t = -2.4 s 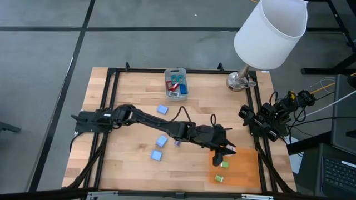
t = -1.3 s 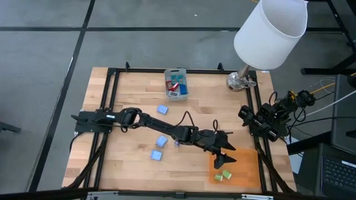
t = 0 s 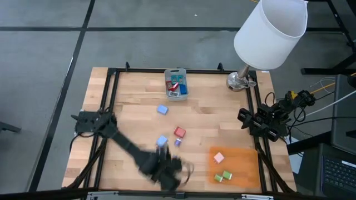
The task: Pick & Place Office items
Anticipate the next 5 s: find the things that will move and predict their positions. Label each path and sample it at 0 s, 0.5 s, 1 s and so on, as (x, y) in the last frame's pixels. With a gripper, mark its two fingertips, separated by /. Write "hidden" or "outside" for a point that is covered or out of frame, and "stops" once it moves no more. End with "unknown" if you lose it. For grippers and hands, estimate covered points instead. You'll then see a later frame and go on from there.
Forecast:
light blue charger plug: hidden hidden hidden (156, 156) (156, 157) hidden hidden (196, 146) (220, 135) (237, 152) (243, 169)
robot's left gripper: (171, 162)/(173, 174) (164, 161)/(169, 170) (153, 149)/(154, 159) (153, 150)/(151, 161) (157, 149)/(154, 161) (157, 150)/(155, 162) (157, 154)/(158, 161) (202, 136)/(201, 142) (225, 135)/(225, 139) (239, 151)/(240, 156) (238, 149)/(241, 157)
robot's right gripper: (250, 134)/(241, 128) (252, 137)/(243, 131) (253, 138)/(244, 133) (248, 133)/(240, 127) (247, 132)/(240, 126) (247, 132)/(239, 126) (247, 132)/(240, 126) (249, 134)/(241, 128) (251, 136)/(243, 131) (255, 140)/(246, 136) (257, 141)/(247, 137)

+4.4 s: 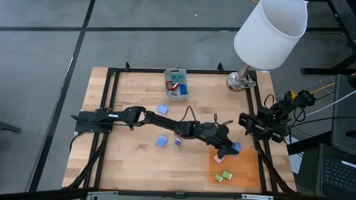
light blue charger plug: (235, 148) (242, 166) (245, 176) stops
small purple charger plug: (177, 142) (177, 142) (177, 142) (177, 142) (177, 142) hidden hidden hidden (215, 123) (221, 138) (227, 149)
robot's left gripper: (238, 148)/(239, 153) (238, 149)/(241, 157) (221, 138)/(226, 149) (172, 125)/(183, 131) (175, 139)/(184, 145) (174, 142)/(184, 148) (177, 143)/(182, 146) (190, 144)/(194, 147) (204, 124)/(208, 127) (228, 140)/(230, 144) (230, 151)/(231, 155)

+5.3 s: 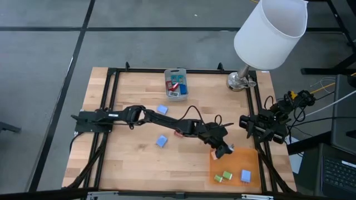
small purple charger plug: (230, 148) (233, 161) (237, 160) stops
robot's left gripper: (230, 150)/(232, 153) (229, 148)/(232, 156) (206, 135)/(211, 143) (189, 136)/(194, 145) (192, 148)/(197, 157) (181, 138)/(187, 147) (178, 120)/(176, 137) (152, 113)/(156, 126) (142, 125)/(145, 131) (153, 133)/(157, 138) (155, 135)/(161, 141)
robot's right gripper: (257, 143)/(247, 139) (257, 143)/(247, 138) (257, 143)/(247, 138) (256, 143)/(246, 138) (256, 143)/(247, 138) (254, 141)/(244, 136) (251, 137)/(242, 132) (246, 131)/(239, 126) (244, 127)/(237, 122) (245, 127)/(237, 122) (247, 131)/(239, 126)

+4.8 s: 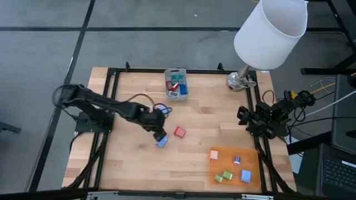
green charger plug: (227, 175) (227, 175) (227, 175) (227, 175) (227, 175) (227, 175) (227, 175) (227, 175) (231, 175) (237, 175) (237, 175)
light blue charger plug: (161, 141) hidden (161, 141) (162, 142) (161, 141) (194, 129) (212, 142) (226, 154) (225, 162) (217, 168) (217, 168)
robot's left gripper: (157, 128)/(162, 134) (157, 140)/(163, 145) (158, 138)/(165, 145) (158, 140)/(166, 146) (159, 140)/(165, 144) (195, 130)/(198, 133) (212, 143)/(214, 147) (228, 156)/(230, 159) (230, 156)/(232, 163) (216, 151)/(217, 161) (188, 134)/(182, 145)
robot's right gripper: (246, 129)/(238, 124) (247, 132)/(239, 127) (248, 133)/(240, 128) stops

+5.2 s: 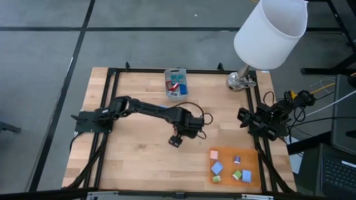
red charger plug: (180, 132) (180, 132) (180, 133) (180, 132) (202, 138) (224, 146) (227, 150) (230, 154) stops
robot's left gripper: (185, 129)/(180, 140) (185, 126)/(180, 137) (183, 129)/(179, 140) (181, 132)/(180, 139) (214, 136)/(214, 142) (231, 146)/(231, 151) (228, 153)/(230, 159) (230, 150)/(231, 160) (218, 119)/(218, 131) (173, 90)/(172, 104) (159, 103)/(155, 115)

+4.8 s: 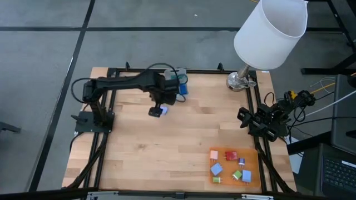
light blue charger plug: (162, 109) (162, 109) (162, 109) (163, 111) (161, 115) (149, 127) (146, 129) (146, 129) hidden hidden hidden
clear bin of USB drives: (176, 84) (176, 84) (176, 84) (176, 84) (174, 83) (169, 82) stops
robot's left gripper: (164, 98)/(160, 111) (163, 106)/(159, 117) (164, 102)/(160, 114) (165, 104)/(160, 115) (165, 113)/(161, 123) (163, 125)/(160, 134) (169, 124)/(167, 134) (159, 128)/(154, 138) (148, 127)/(142, 136) (150, 125)/(145, 134) (143, 127)/(139, 134)

